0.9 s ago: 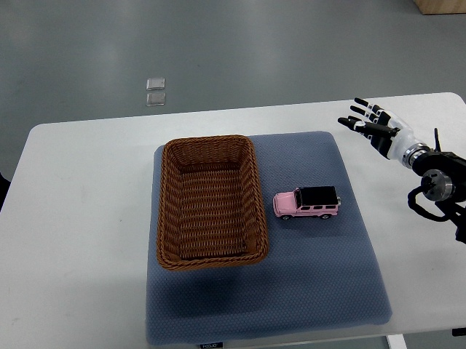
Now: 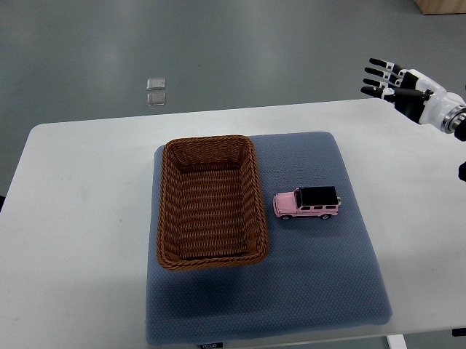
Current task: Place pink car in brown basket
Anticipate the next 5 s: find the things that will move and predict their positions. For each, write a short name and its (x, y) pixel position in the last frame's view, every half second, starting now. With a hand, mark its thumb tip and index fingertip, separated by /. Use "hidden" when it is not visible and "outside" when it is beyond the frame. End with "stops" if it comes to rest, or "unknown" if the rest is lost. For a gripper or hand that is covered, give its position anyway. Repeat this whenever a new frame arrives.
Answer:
pink toy car: (307, 203) (307, 203) (307, 203) (307, 203) (305, 202) (291, 199) (259, 192) (227, 185) (209, 187) (210, 195) (210, 195)
white and black robot hand: (362, 89)/(363, 81) (365, 112)/(347, 61) (331, 172)/(293, 128) (326, 200)/(286, 161) (324, 213)/(290, 183) (314, 205)/(287, 184) (282, 195)/(256, 173) (251, 186)/(224, 163) (235, 182)/(204, 155) (250, 170)/(215, 138) (291, 132)/(289, 116)

